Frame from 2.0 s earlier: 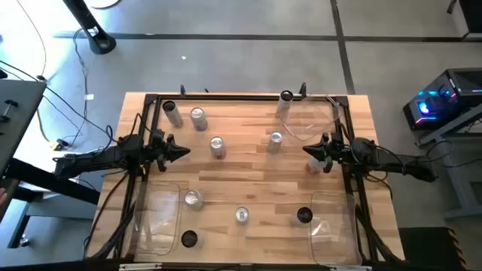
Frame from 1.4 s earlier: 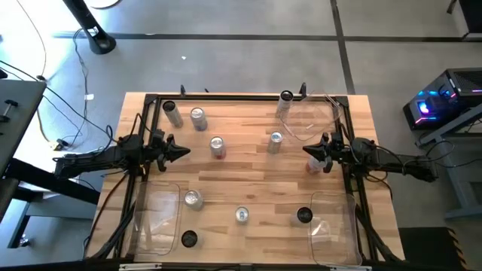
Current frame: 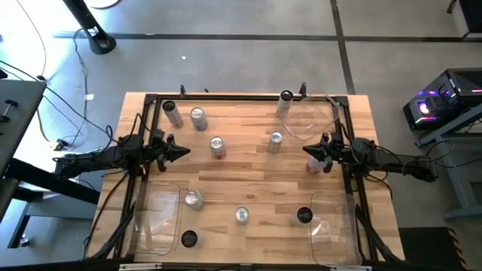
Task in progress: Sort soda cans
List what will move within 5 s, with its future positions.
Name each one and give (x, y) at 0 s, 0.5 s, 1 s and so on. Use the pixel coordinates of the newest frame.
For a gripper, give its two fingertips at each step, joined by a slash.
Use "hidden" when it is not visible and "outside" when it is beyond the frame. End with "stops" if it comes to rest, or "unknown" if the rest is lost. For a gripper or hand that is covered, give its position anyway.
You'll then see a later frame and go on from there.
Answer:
robot's left gripper: (190, 151)/(190, 151) (190, 151)/(190, 151) (190, 151)/(190, 151) (190, 151)/(190, 151) (190, 151)/(190, 151) (181, 125)/(181, 125) (164, 109)/(164, 109) (182, 101)/(182, 101) (181, 86)/(184, 89) (184, 115)/(191, 127) (184, 136)/(186, 149)
robot's right gripper: (303, 148)/(303, 148) (303, 148)/(303, 148) (303, 148)/(303, 148) (303, 148)/(303, 148) (303, 148)/(303, 148) (303, 148)/(303, 148) (303, 148)/(303, 148) (326, 116)/(326, 116) (313, 111)/(313, 110) (273, 118)/(279, 109) (266, 127)/(275, 117)

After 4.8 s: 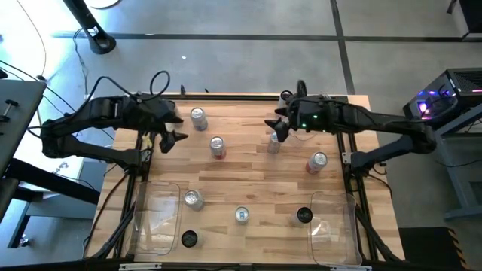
robot's left gripper: (182, 123)/(187, 136) (180, 148)/(185, 159) (191, 172)/(193, 183) (187, 183)/(190, 193) (186, 196)/(189, 206) (183, 193)/(188, 204) (186, 166)/(192, 179) (202, 142)/(205, 156) (214, 136)/(218, 150) (203, 131)/(207, 144) (203, 142)/(203, 142)
robot's right gripper: (265, 122)/(274, 113) (270, 134)/(279, 124) (266, 148)/(273, 137) (265, 148)/(271, 137) (264, 148)/(271, 138) (262, 148)/(269, 138) (252, 143)/(258, 134) stops

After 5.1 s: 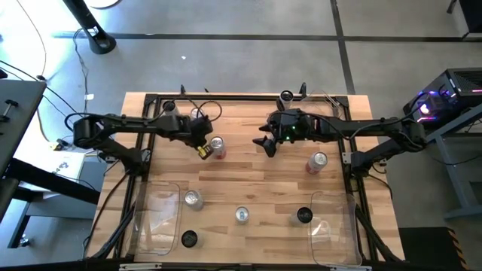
silver can with red markings: (218, 148) (218, 148) (218, 148) (222, 148) (233, 155) (243, 160) (249, 163) stops
robot's left gripper: (204, 144)/(204, 144) (205, 147)/(205, 147) (210, 149)/(210, 149) (216, 145)/(216, 145) (230, 151)/(230, 151) (243, 156)/(243, 156) (248, 144)/(248, 144) (242, 124)/(242, 124) (232, 115)/(232, 115) (231, 116)/(231, 116) (232, 120)/(232, 120)
robot's right gripper: (253, 140)/(259, 130) (256, 137)/(256, 137) (265, 128)/(265, 128) (267, 127)/(267, 127) (268, 129)/(268, 129) (273, 132)/(273, 132) (285, 129)/(285, 129) (289, 130)/(289, 130) (294, 112)/(294, 112) (291, 117)/(291, 117) (282, 131)/(282, 131)

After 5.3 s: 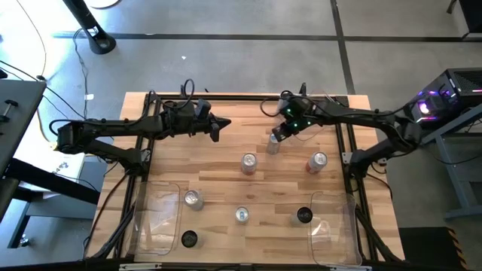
slim silver can: (273, 144) (269, 147) (264, 153) (260, 159) stops
robot's left gripper: (231, 122)/(231, 122) (226, 128)/(226, 128) (224, 135)/(224, 135) (224, 146)/(224, 146) (219, 126)/(219, 126) (200, 107)/(200, 107) (200, 104)/(200, 104) (200, 103)/(200, 103) (202, 94)/(202, 94) (203, 100)/(203, 100) (195, 97)/(195, 97)
robot's right gripper: (279, 133)/(279, 133) (272, 137)/(272, 137) (268, 143)/(268, 143) (266, 154)/(266, 154) (267, 131)/(267, 131) (258, 128)/(258, 128) stops

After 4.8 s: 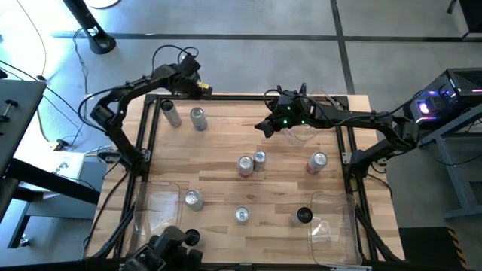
silver soda can: (199, 119) (199, 119) (199, 119) (198, 129) (195, 136) (191, 143) (186, 150) (182, 157) stops
robot's left gripper: (200, 98)/(200, 98) (198, 101)/(198, 101) (200, 106)/(200, 106) (202, 117)/(202, 117) (198, 125)/(198, 125) (196, 128)/(196, 128) (190, 145)/(190, 145) (193, 118)/(193, 118) (179, 89)/(179, 89) (172, 97)/(172, 97) (170, 101)/(170, 101)

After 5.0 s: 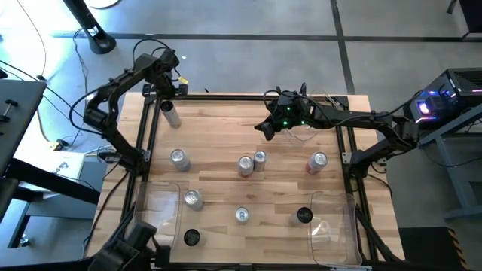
tall can with black top: (171, 114) (170, 116) (172, 114) (172, 114) (172, 114) (172, 114) (172, 113) (172, 113) (172, 112) (178, 110) (205, 90)
robot's left gripper: (170, 101)/(170, 101) (169, 107)/(169, 107) (174, 91)/(174, 91) (163, 89)/(166, 89) (161, 97)/(174, 99) (164, 104)/(179, 106) (163, 103)/(178, 105) (161, 106)/(176, 107) (161, 109)/(175, 110) (169, 104)/(180, 105) (191, 81)/(201, 84)
robot's right gripper: (255, 128)/(255, 128) (255, 128)/(255, 128) (255, 128)/(255, 128) (255, 128)/(255, 128) (255, 131)/(255, 131) (256, 131)/(256, 131) (256, 131)/(256, 131) (256, 131)/(256, 131) (256, 131)/(256, 131) (253, 121)/(253, 121) (252, 118)/(253, 112)

